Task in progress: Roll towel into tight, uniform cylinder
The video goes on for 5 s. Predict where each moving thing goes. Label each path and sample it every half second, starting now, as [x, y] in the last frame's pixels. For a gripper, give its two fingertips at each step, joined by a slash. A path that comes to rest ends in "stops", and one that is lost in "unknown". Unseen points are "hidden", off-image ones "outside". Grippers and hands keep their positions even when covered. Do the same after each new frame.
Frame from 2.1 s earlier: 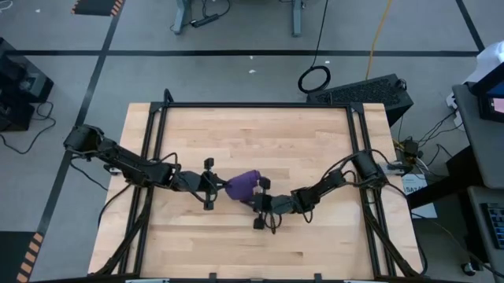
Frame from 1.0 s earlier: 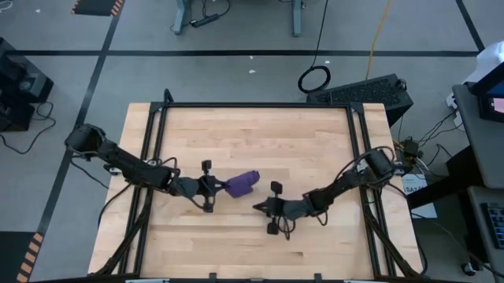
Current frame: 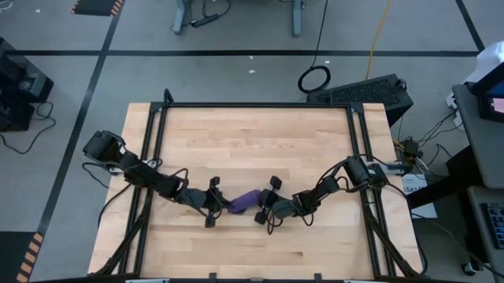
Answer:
purple towel: [245, 201] [244, 190] [239, 180] [246, 187] [247, 192] [248, 193] [248, 196] stops
robot's left gripper: [234, 206]/[234, 207] [233, 189]/[233, 190] [229, 176]/[229, 177] [235, 189]/[235, 190] [239, 199]/[239, 200] [239, 200]/[239, 201] [239, 201]/[239, 202] [238, 201]/[238, 202] [231, 197]/[230, 202] [236, 197]/[236, 202] [237, 198]/[237, 199]
robot's right gripper: [251, 193]/[251, 193] [250, 186]/[250, 186] [245, 192]/[245, 192] [246, 185]/[246, 185] [250, 188]/[250, 188] [268, 207]/[268, 207] [245, 196]/[245, 196] stops

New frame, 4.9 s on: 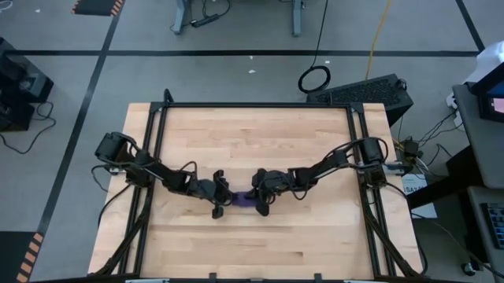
robot's left gripper: [237, 197]/[237, 198] [237, 199]/[237, 200] [237, 199]/[237, 200] [235, 195]/[234, 202] [232, 190]/[230, 202] [227, 179]/[226, 188] [215, 175]/[215, 175] [211, 176]/[211, 176] [208, 176]/[208, 177] [201, 173]/[201, 173] [197, 166]/[197, 166]
robot's right gripper: [244, 198]/[244, 198] [245, 196]/[245, 196] [244, 196]/[244, 196] [245, 196]/[245, 196] [245, 195]/[245, 195] [267, 184]/[267, 184] [298, 179]/[298, 179] [303, 185]/[303, 185] [307, 188]/[307, 188] [318, 181]/[318, 181] [317, 173]/[317, 173]

